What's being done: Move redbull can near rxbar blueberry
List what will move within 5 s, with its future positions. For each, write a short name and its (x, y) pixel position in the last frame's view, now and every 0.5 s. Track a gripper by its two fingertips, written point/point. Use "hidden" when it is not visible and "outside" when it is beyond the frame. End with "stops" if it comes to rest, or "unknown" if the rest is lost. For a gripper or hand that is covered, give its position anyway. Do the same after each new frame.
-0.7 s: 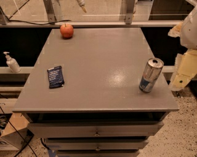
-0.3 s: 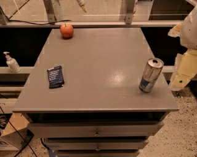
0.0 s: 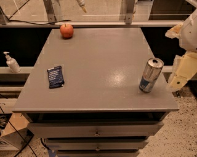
silver and blue Red Bull can: (151, 75) (151, 75) (151, 75) (151, 75) (149, 72) (148, 69) (147, 71) (131, 67) (111, 62) (93, 60) (79, 64)
robot gripper: (170, 89)/(167, 35) (162, 89)/(160, 39) (155, 88)/(154, 46) (149, 83)/(149, 54) (144, 73)/(145, 56) (141, 66)/(142, 54) (140, 68)/(140, 56) (123, 64)/(124, 52) (104, 59)/(104, 48) (86, 58)/(84, 46) (72, 62)/(70, 51)

